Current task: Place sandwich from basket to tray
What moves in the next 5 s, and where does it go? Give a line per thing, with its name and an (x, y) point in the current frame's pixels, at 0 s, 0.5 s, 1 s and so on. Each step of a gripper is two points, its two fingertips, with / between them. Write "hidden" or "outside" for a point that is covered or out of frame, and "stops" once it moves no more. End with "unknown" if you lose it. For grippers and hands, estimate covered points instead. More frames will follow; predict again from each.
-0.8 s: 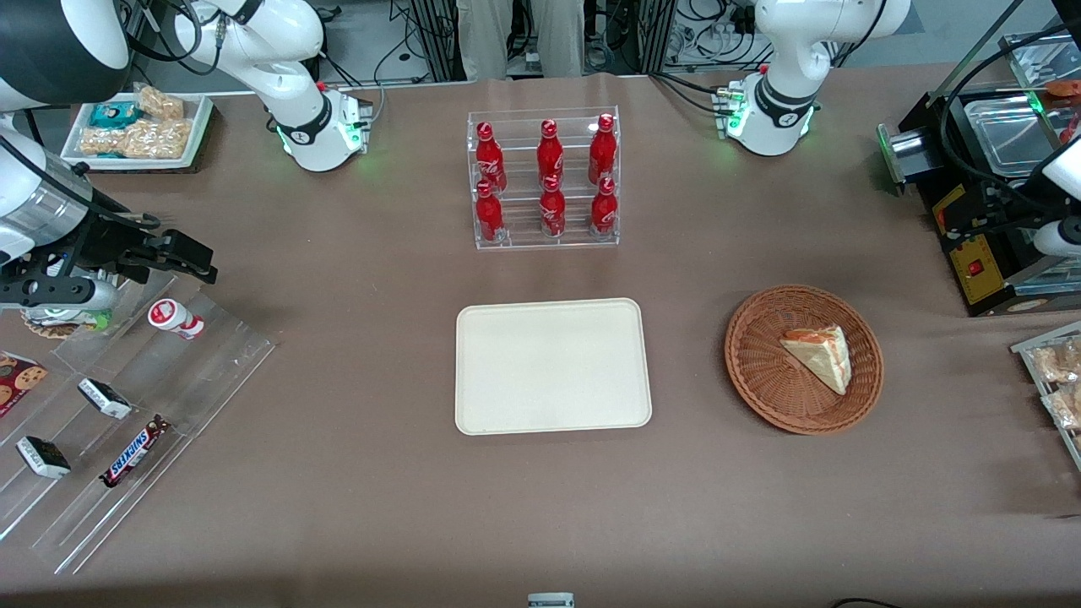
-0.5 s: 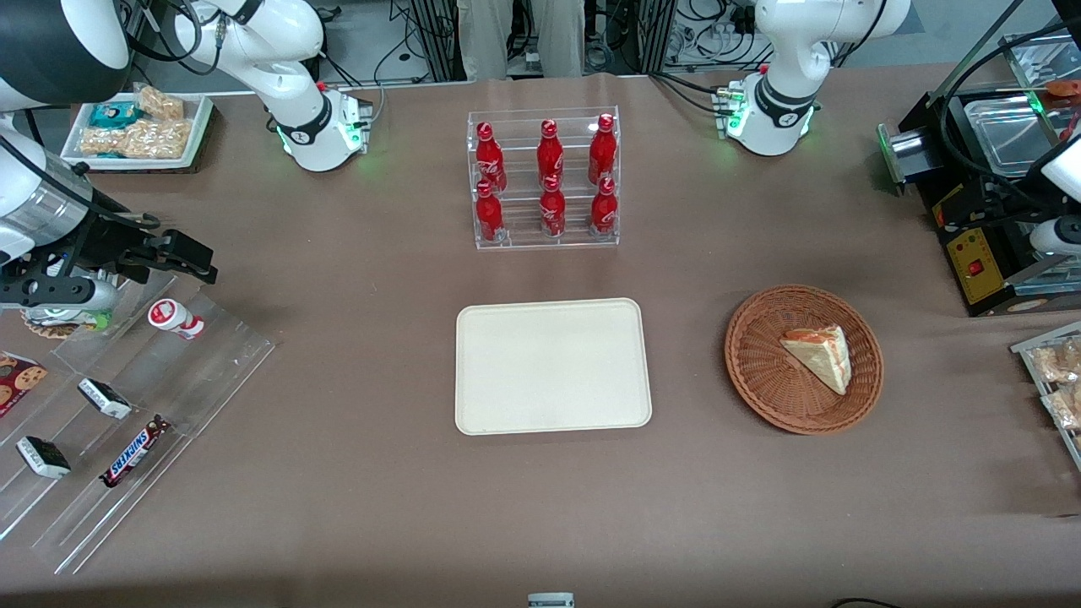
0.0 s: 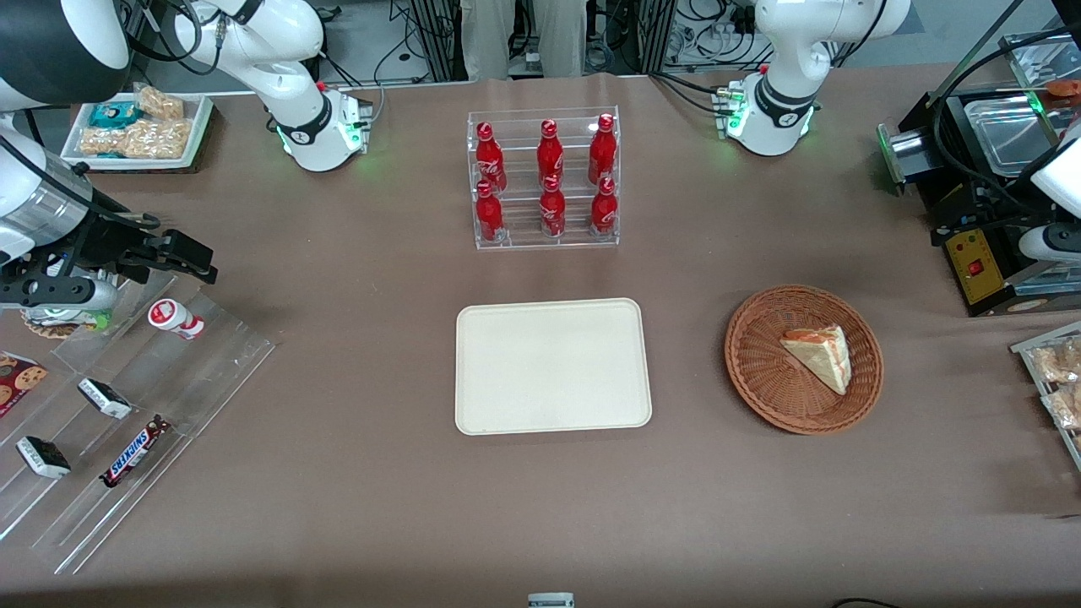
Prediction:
triangular sandwich: (819, 356) (819, 356) (819, 356) (819, 356) (819, 356) (816, 355) (729, 359) (634, 364) (547, 368) stops
gripper: (934, 241)/(1009, 249) (922, 238)/(994, 245) (873, 289)/(933, 295) (833, 337)/(877, 321) (821, 367)/(842, 331) (812, 353)/(821, 338) (737, 365)/(746, 359) (589, 360)/(597, 358) (546, 355)/(557, 354) (539, 357)/(584, 347) (618, 353)/(670, 332)

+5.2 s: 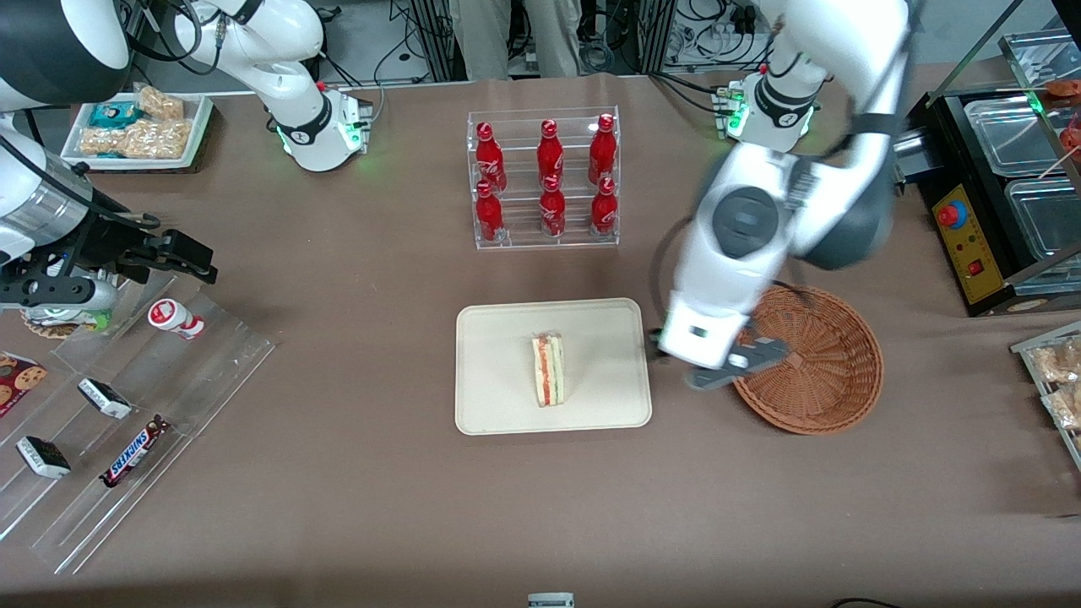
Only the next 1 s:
gripper: (665, 359)/(718, 339) (826, 323)/(886, 313) (915, 258)/(981, 262)

